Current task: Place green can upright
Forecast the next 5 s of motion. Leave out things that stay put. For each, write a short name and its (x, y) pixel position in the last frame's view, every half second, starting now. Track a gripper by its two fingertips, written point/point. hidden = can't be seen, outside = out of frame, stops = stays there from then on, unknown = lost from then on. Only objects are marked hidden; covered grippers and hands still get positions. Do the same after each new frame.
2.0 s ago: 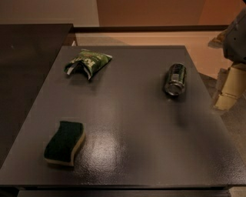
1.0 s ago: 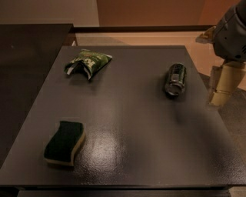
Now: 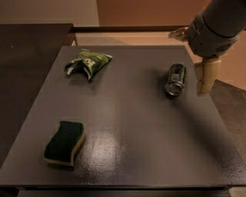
robot gripper: (168, 35)/(201, 94) (164, 38)/(204, 89) (164, 42)/(208, 85) (162, 44)/(208, 83) (158, 50)/(207, 83) (154, 57)/(205, 84) (153, 63)/(204, 86) (156, 72)/(193, 88) (162, 77)/(185, 85) (162, 74)/(184, 83) (160, 72)/(182, 84)

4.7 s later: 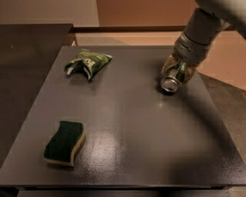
green can: (175, 75) (172, 76) (170, 77) (166, 71) (166, 70) (163, 66) (160, 62) (160, 62) (158, 62) (156, 62) (156, 64)
robot gripper: (162, 73)/(184, 83) (160, 72)/(181, 84) (157, 72)/(178, 85) (154, 68)/(174, 82) (153, 67)/(173, 81) (151, 64)/(168, 73) (148, 62)/(163, 65) (148, 62)/(163, 61) (146, 63)/(163, 59) (144, 66)/(164, 59) (144, 67)/(166, 61)

